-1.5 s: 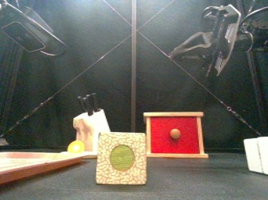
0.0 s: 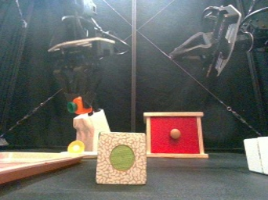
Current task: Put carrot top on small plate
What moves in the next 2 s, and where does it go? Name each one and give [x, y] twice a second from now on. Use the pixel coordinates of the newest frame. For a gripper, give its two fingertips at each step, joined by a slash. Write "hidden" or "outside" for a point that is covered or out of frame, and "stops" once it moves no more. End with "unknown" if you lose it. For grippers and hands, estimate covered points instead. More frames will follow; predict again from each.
orange toy carrot top: [80, 106] [87, 124] [89, 138] [88, 147] [88, 147]
left gripper: [74, 106]/[87, 108] [80, 124]/[94, 126] [83, 132]/[98, 135] [82, 134]/[99, 136] [83, 133]/[100, 135]

